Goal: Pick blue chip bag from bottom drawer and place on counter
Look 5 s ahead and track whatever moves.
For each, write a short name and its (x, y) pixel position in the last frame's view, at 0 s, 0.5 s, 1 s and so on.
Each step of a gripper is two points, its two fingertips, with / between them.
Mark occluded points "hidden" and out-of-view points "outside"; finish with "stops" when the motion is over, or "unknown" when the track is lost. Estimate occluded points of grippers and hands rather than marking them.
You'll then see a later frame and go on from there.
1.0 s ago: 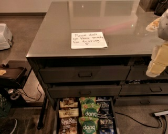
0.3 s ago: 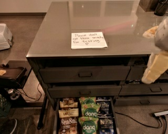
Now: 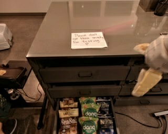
robot gripper: (134, 49)/(134, 95) (115, 69)/(116, 111) (108, 79)/(108, 117) (106, 86)/(106, 122) (107, 95)/(109, 129) (108, 104)/(111, 133) (108, 109)/(111, 133) (107, 110)/(112, 133) (107, 111)/(113, 133) stops

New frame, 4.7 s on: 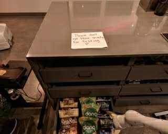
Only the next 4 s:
robot gripper: (107, 112)/(113, 133) (107, 112)/(113, 133) (107, 113)/(112, 133) (108, 115)/(111, 133) (108, 116)/(110, 133) (107, 120)/(107, 131) (107, 121)/(106, 128) (106, 120)/(105, 125) (105, 118)/(105, 123)

